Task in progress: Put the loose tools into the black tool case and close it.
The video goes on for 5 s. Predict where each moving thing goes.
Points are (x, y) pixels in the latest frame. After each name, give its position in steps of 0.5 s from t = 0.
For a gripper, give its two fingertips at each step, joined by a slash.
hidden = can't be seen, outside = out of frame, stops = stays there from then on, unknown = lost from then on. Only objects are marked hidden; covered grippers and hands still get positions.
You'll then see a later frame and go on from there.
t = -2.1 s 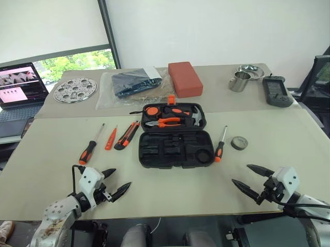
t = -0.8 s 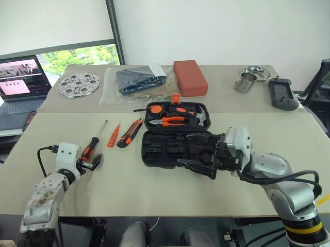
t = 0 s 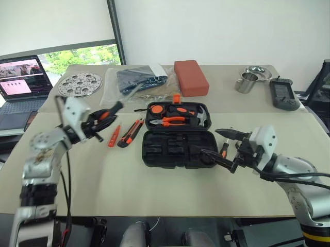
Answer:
black and orange screwdriver: (116, 107) (166, 127) (169, 135) (166, 134) (164, 133) stops
left gripper: (111, 110)/(117, 116) (158, 123)/(158, 129) (162, 130)/(160, 138) (159, 130)/(158, 138) (157, 128)/(156, 138) (162, 122)/(159, 136) (179, 111)/(178, 116) (177, 126)/(177, 129) (175, 129)/(174, 133) stops
right gripper: (215, 130)/(201, 150) (224, 134)/(208, 150) (230, 136)/(213, 151) (230, 135)/(213, 151) (230, 135)/(213, 150) (230, 135)/(213, 151) (229, 136)/(213, 152) (230, 139)/(213, 154) (230, 138)/(213, 154) stops

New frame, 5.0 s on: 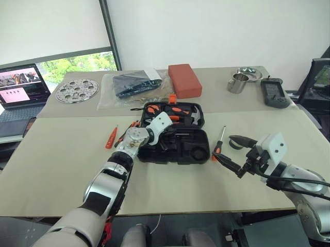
black and orange screwdriver: (219, 146) (219, 146) (219, 146) (222, 145) (225, 144) (212, 143) (185, 141) (186, 140) (186, 138) (185, 139) (184, 140)
left gripper: (176, 131)/(174, 134) (161, 105)/(160, 109) (156, 129)/(156, 132) (156, 123)/(154, 141) (153, 123)/(149, 149) (146, 123)/(144, 149) (128, 124)/(130, 149) (126, 123)/(128, 147) stops
right gripper: (229, 136)/(212, 152) (230, 131)/(212, 145) (226, 137)/(209, 146) (225, 138)/(210, 148) (226, 143)/(215, 151) (218, 143)/(213, 149) (194, 137)/(193, 146) (195, 136)/(194, 144) (195, 134)/(195, 142) (194, 125)/(192, 138) (190, 119)/(187, 132)

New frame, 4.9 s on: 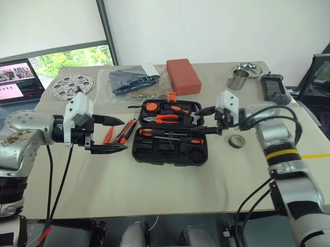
orange voltage tester pen: (109, 136) (109, 136) (109, 136) (109, 136) (109, 136) (110, 136) (110, 135) (110, 135) (116, 104) (154, 125) (157, 138)
left gripper: (125, 123)/(128, 147) (125, 124)/(128, 148) (124, 124)/(127, 148) (123, 125)/(126, 148) (121, 123)/(127, 145) (93, 123)/(111, 134) (97, 135)/(114, 138) (104, 135)/(114, 136) (111, 104)/(117, 108) (152, 122)/(152, 130) (156, 133)/(154, 141)
right gripper: (194, 114)/(190, 130) (181, 132)/(180, 136) (181, 134)/(180, 137) (180, 135)/(179, 138) (177, 131)/(176, 134) (181, 111)/(173, 130) (184, 114)/(175, 134) (185, 115)/(176, 135) (193, 119)/(183, 138) (202, 128)/(192, 148) (205, 128)/(195, 147)

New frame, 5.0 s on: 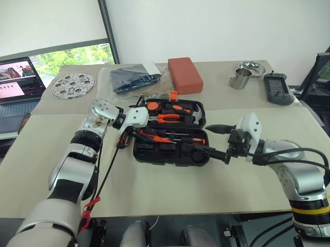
left gripper: (156, 134)/(154, 142) (156, 135)/(154, 143) (157, 135)/(155, 143) (160, 131)/(156, 143) (160, 130)/(158, 136) (158, 139)/(156, 142) (154, 140)/(152, 143) (156, 143)/(154, 146) (157, 141)/(155, 144) stops

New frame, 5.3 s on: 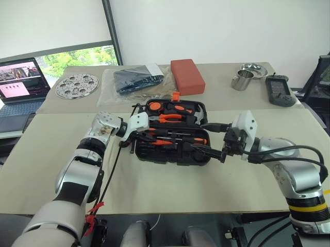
orange and black utility knife: (129, 133) (129, 133) (130, 133) (132, 132) (128, 125) (122, 102) (149, 123) (170, 141) (161, 146) (165, 151) (166, 152)
left gripper: (157, 139)/(155, 142) (130, 119)/(138, 128) (118, 126)/(132, 132) (126, 136)/(137, 138) (124, 129)/(133, 131) (116, 107)/(126, 111) (144, 123)/(147, 131) (165, 139)/(163, 149) (153, 143)/(151, 153) (156, 148)/(154, 157) (157, 149)/(155, 157)
right gripper: (201, 126)/(190, 145) (196, 125)/(186, 144) (190, 124)/(181, 144) (188, 123)/(179, 143) (190, 124)/(181, 143) (192, 125)/(184, 144) (202, 127)/(192, 146) (211, 129)/(200, 147) (213, 133)/(202, 152) (214, 138)/(204, 158) (218, 139)/(209, 160)

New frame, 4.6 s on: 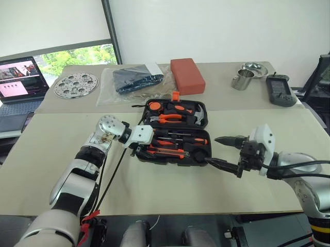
left gripper: (157, 149)/(155, 157) (157, 149)/(155, 157) (157, 149)/(155, 157) (160, 141)/(158, 153) (164, 131)/(161, 147) (167, 132)/(163, 147) (167, 150)/(165, 154) (172, 149)/(171, 151) (170, 150)/(168, 152) (165, 152)/(163, 154) (173, 137)/(171, 140)
right gripper: (214, 139)/(204, 159) (219, 139)/(210, 160) (223, 138)/(216, 161) (223, 140)/(216, 162) (223, 140)/(216, 162) (223, 140)/(215, 161) (222, 140)/(215, 161) (220, 140)/(212, 162) (219, 141)/(211, 162) (220, 141)/(211, 162) (242, 134)/(228, 149)

